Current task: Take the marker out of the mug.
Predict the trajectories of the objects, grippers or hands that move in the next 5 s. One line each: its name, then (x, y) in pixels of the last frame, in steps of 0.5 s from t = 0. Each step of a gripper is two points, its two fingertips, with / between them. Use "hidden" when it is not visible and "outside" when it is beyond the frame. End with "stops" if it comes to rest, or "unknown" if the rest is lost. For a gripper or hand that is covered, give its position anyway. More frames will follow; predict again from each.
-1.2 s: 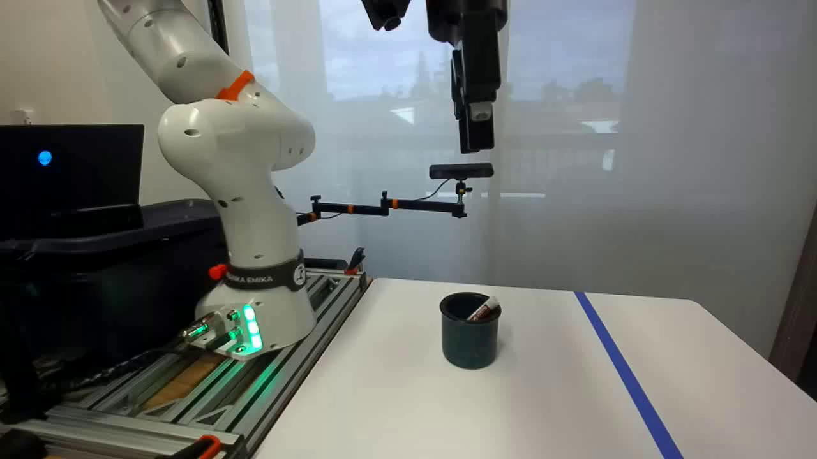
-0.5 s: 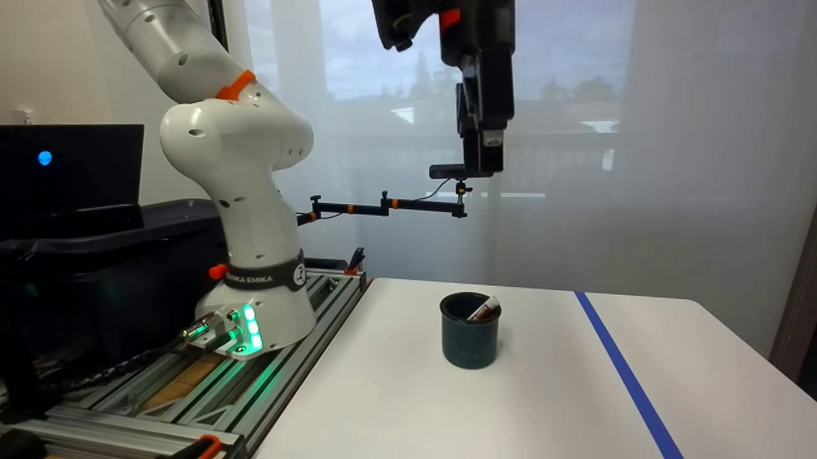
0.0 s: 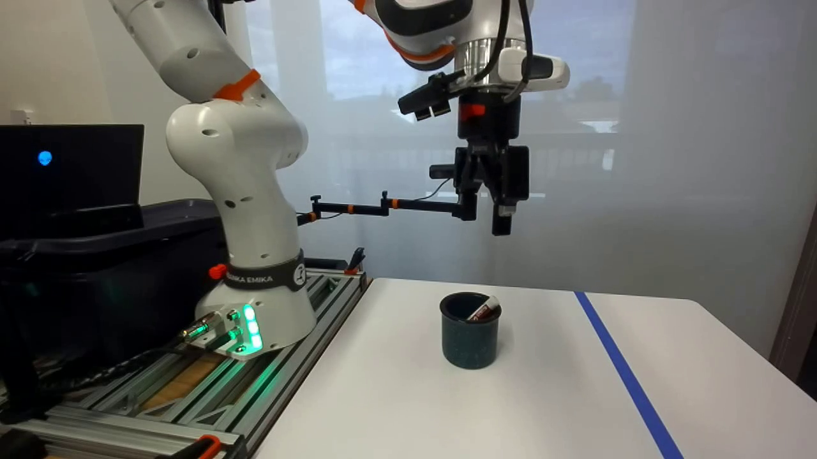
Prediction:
brown Expo marker: (474, 317) (474, 317) (474, 317) (474, 317) (474, 317) (474, 317) (474, 317) (474, 316) (473, 316) (472, 299) (478, 278)
gripper: (501, 235)/(469, 221) (517, 245)/(486, 233) (516, 274)/(488, 255) (505, 285)/(484, 264) (503, 289)/(483, 267) (494, 312)/(474, 287) (496, 313)/(478, 292) (494, 306)/(488, 299) (493, 305)/(488, 300) (494, 281)/(489, 276) (506, 255)/(502, 250)

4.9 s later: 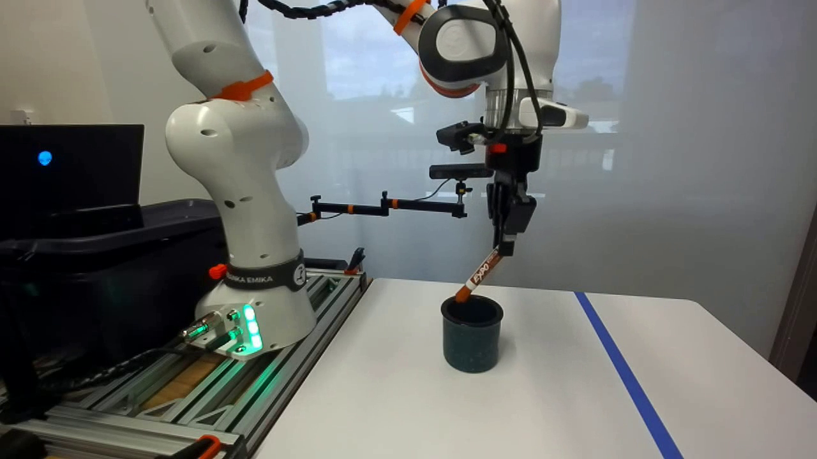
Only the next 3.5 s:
brown Expo marker: (480, 274) (468, 305) (458, 360) (474, 375) (490, 391) (503, 404) stops
gripper: (505, 255)/(501, 251) (496, 288)/(494, 281) (484, 352)/(484, 342) (509, 395)/(508, 384) (540, 418)/(537, 402) (568, 413)/(553, 370) (559, 354)/(540, 317) (552, 342)/(535, 307)

